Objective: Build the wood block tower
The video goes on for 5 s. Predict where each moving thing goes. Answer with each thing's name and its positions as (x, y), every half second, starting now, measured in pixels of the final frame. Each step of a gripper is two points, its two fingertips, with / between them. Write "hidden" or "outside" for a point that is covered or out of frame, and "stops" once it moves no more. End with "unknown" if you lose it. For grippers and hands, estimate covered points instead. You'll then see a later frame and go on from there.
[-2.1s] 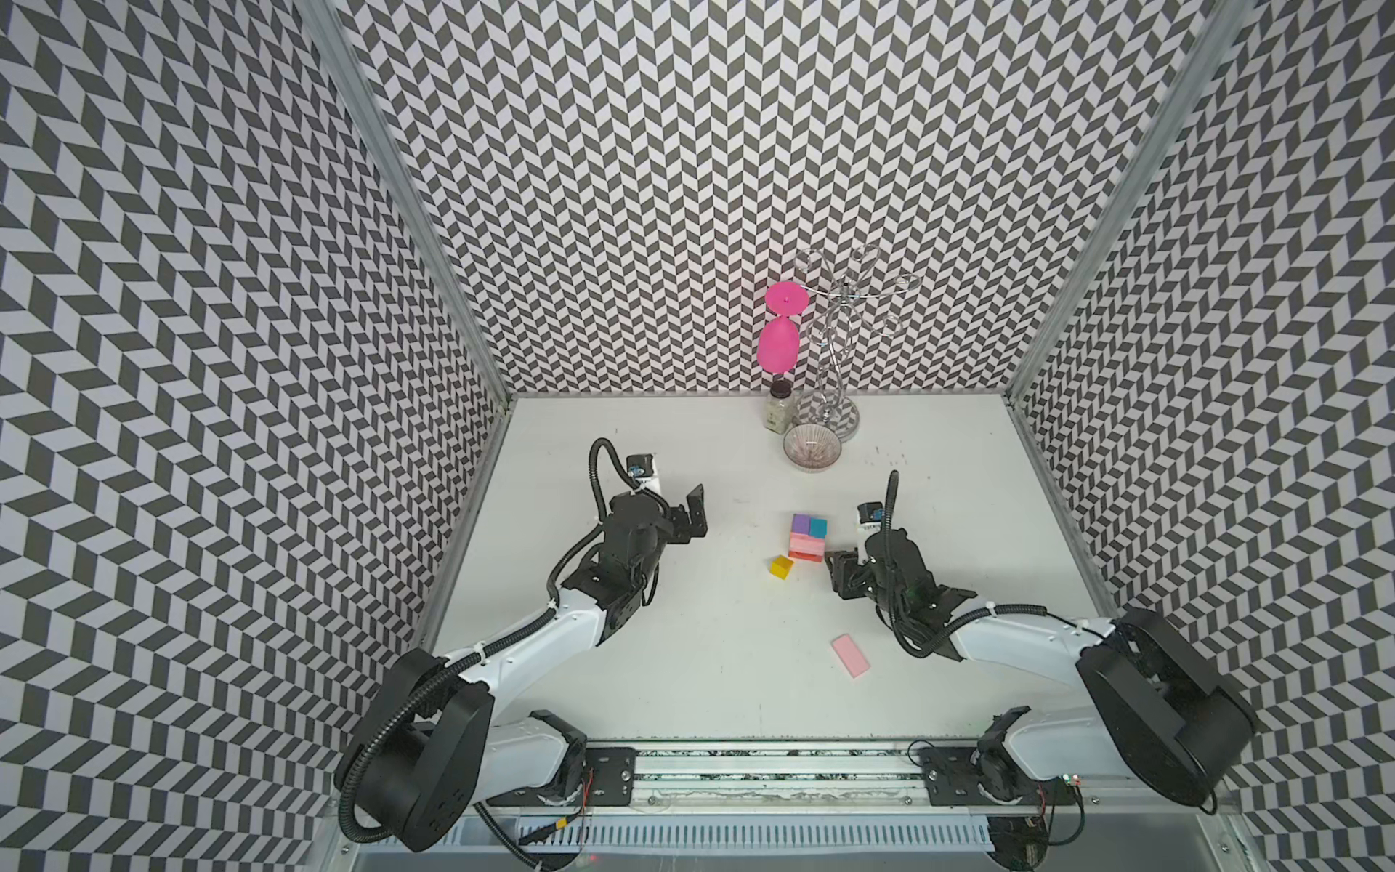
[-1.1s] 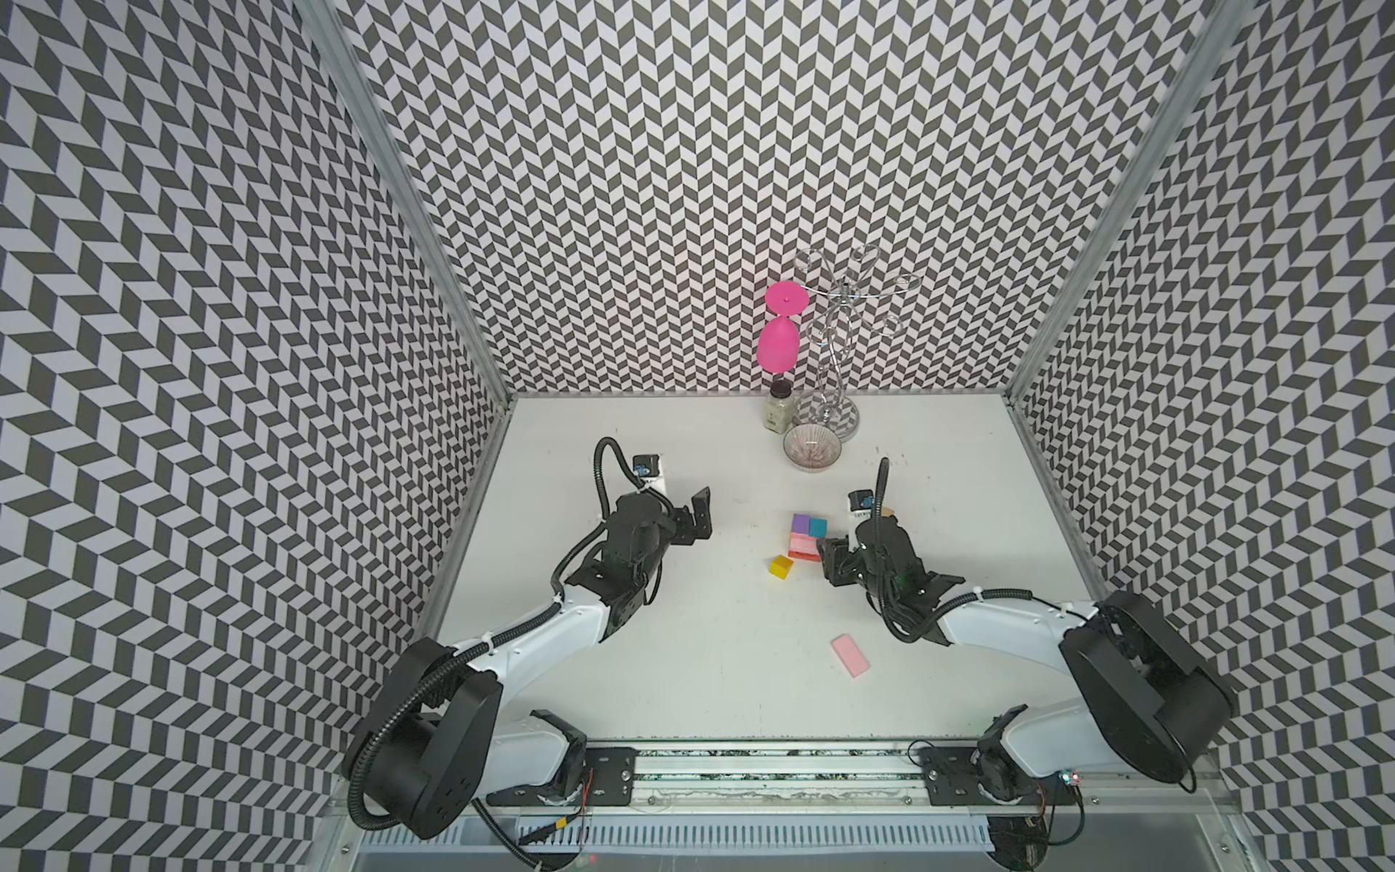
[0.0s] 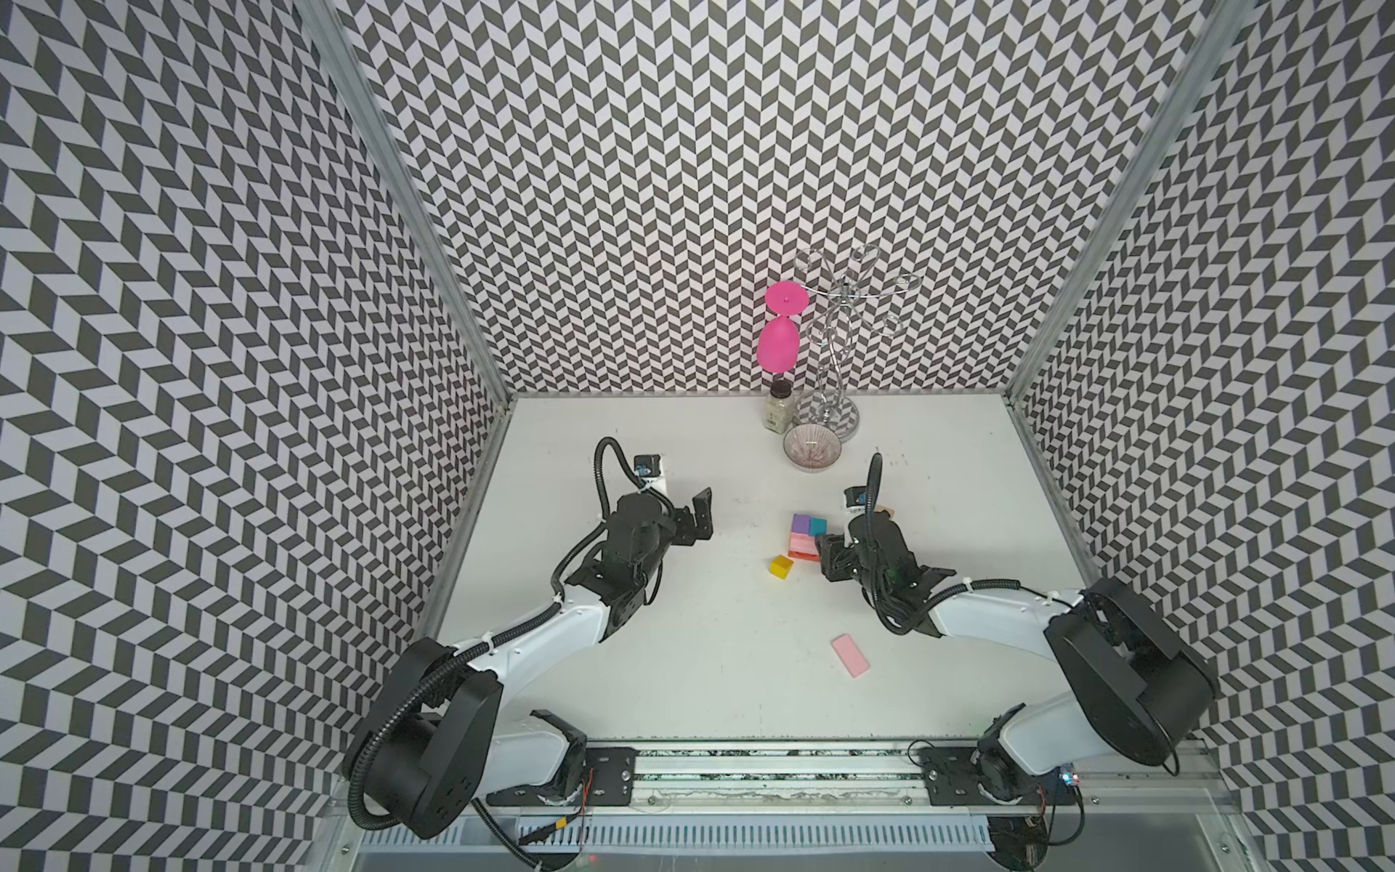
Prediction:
natural wood arch block: (883, 519) (883, 519) (883, 519) hidden hidden hidden hidden hidden (854, 458) (834, 480) (813, 501)
left gripper: (711, 488)/(693, 499) (711, 488)/(693, 499) (691, 490)/(674, 508) (639, 514)/(601, 520) (659, 524)/(610, 525) (670, 525)/(618, 523) stops
right gripper: (815, 536)/(844, 532) (815, 536)/(844, 532) (844, 530)/(872, 530) (868, 533)/(892, 515) (863, 529)/(891, 517) (861, 525)/(888, 517) (858, 520)/(883, 513) (855, 500)/(875, 492) (844, 462)/(865, 458) (834, 486)/(839, 476) (824, 510)/(813, 495)

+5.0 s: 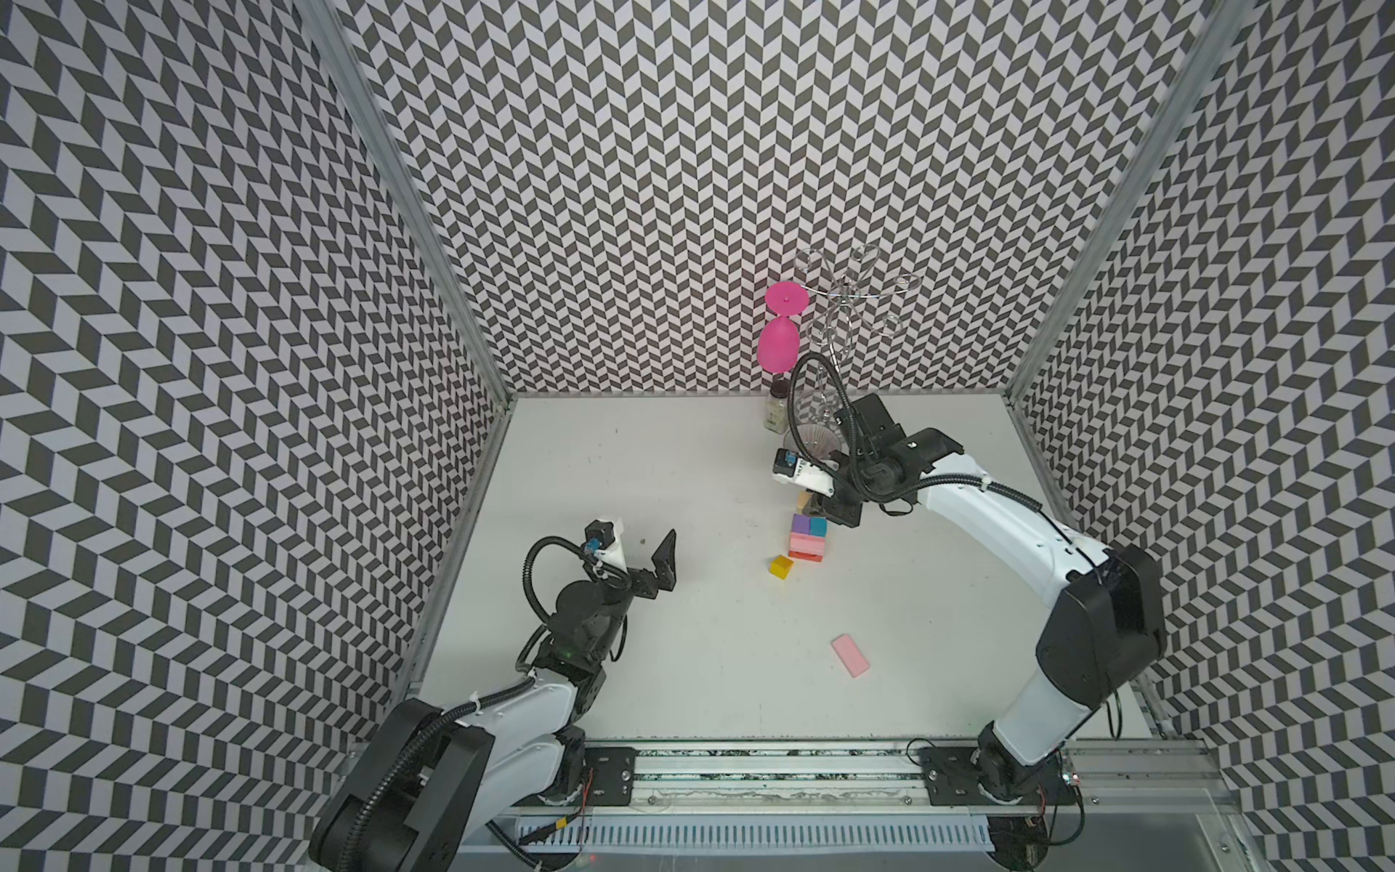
right gripper: (824, 510)/(813, 495) (820, 521)/(820, 504) (811, 517)/(815, 501) (806, 521)/(815, 504) stops

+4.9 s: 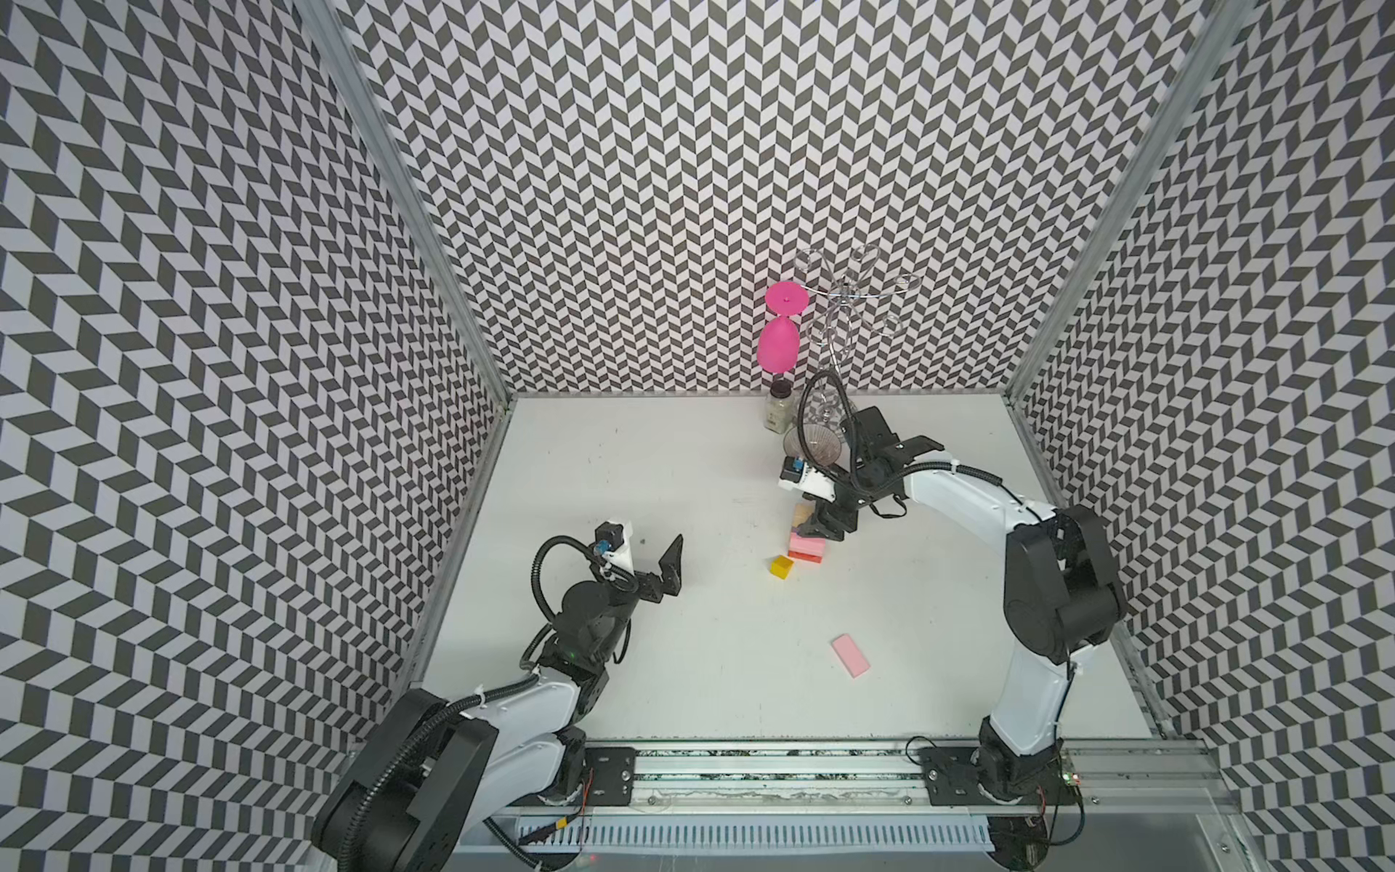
flat pink block: (850, 654) (850, 654) (850, 654) (850, 654) (850, 654) (850, 654) hidden hidden (809, 530) (809, 488) hidden
right gripper: (796, 530)/(811, 499) (804, 510)/(828, 477) (872, 488)/(929, 467) (852, 575)/(882, 564) (824, 650)/(848, 627) (822, 662)/(841, 637) (833, 676)/(839, 643) (824, 669)/(828, 645) (800, 541)/(824, 530) (800, 499)/(820, 486) (787, 490)/(806, 475)

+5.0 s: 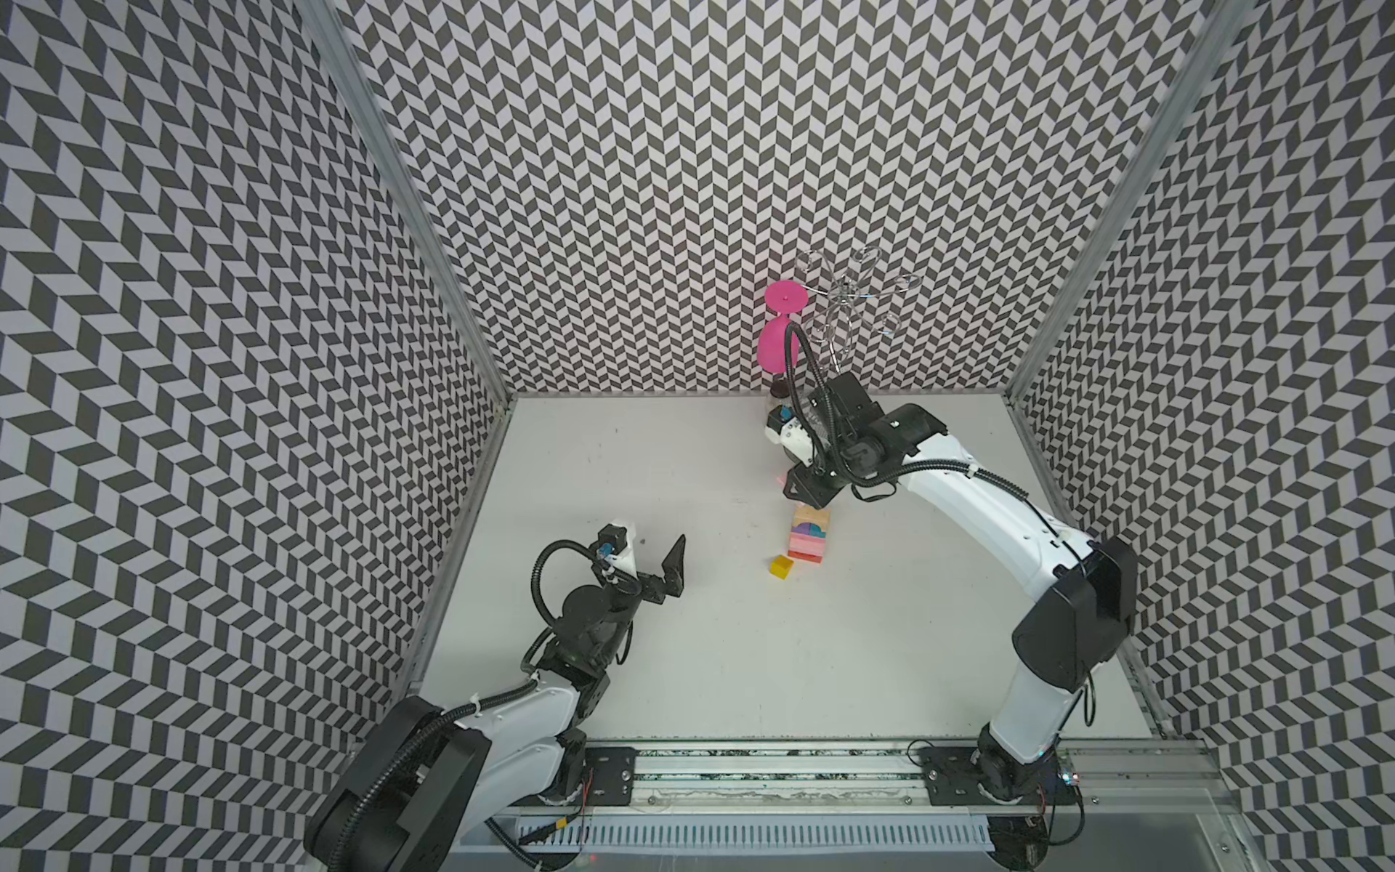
right gripper: (787, 490)/(806, 475) (837, 534)/(835, 512) (827, 526)/(824, 505) (818, 518)/(815, 499) stops

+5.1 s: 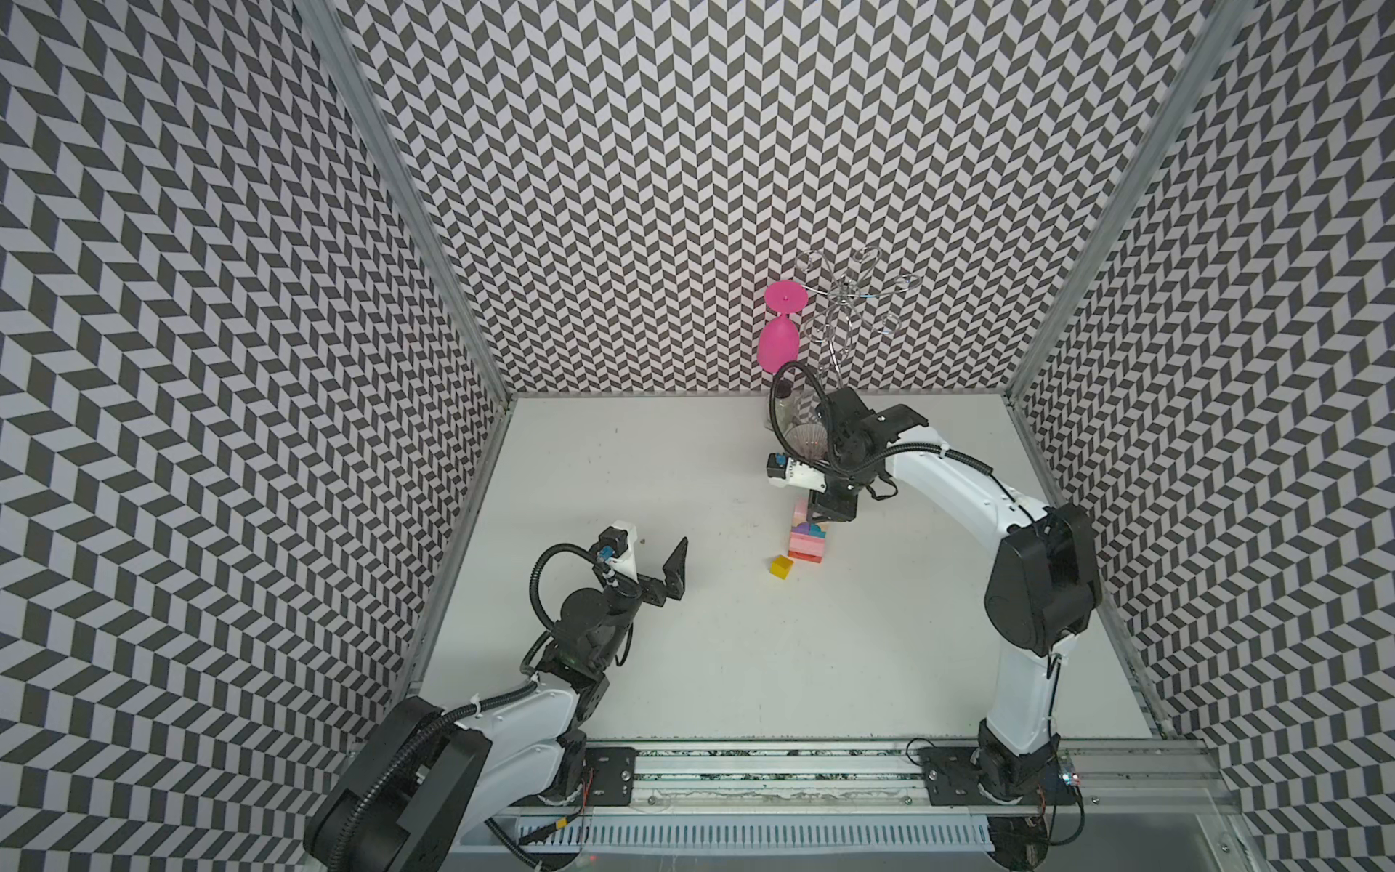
left gripper: (684, 536)/(634, 534) (684, 536)/(634, 534) (684, 536)/(634, 534) (684, 536)/(634, 534) (705, 558)/(657, 542) (752, 594)/(710, 558) (784, 598)/(750, 565) (791, 583)/(762, 560) (789, 579)/(766, 558) stops
right gripper: (809, 519)/(813, 501) (809, 519)/(813, 501) (809, 518)/(813, 497) (807, 510)/(812, 488) (796, 507)/(814, 480) (806, 520)/(852, 490) (857, 519)/(921, 503) stops

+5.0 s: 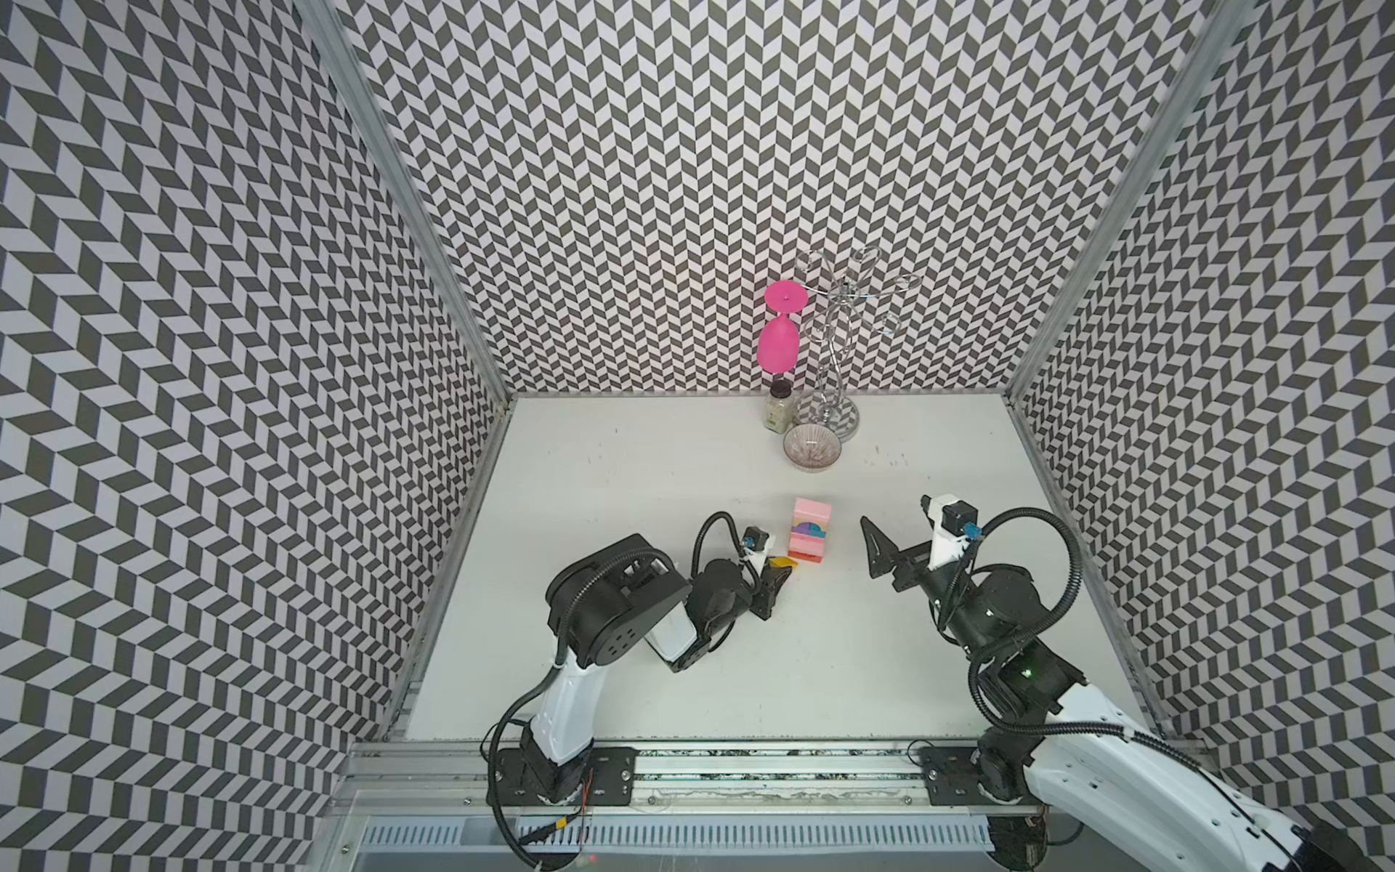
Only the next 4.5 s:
small yellow block: (780, 565) (742, 570) (716, 579) (704, 592) (704, 599) (696, 601) (693, 599) hidden hidden hidden
left gripper: (789, 569)/(774, 558) (747, 577)/(738, 562) (716, 588)/(716, 569) (701, 601)/(709, 581) (698, 607)/(710, 586) (680, 618)/(714, 572) (654, 580)/(682, 545) (636, 540)/(636, 535) (621, 530)/(602, 543) (621, 530)/(599, 543)
right gripper: (861, 514)/(924, 497) (863, 514)/(922, 495) (857, 523)/(910, 506) (844, 538)/(894, 527) (836, 546)/(886, 535) (825, 552)/(876, 538) (769, 581)/(815, 561) (712, 606)/(739, 580) (676, 621)/(678, 586) (676, 621)/(678, 589)

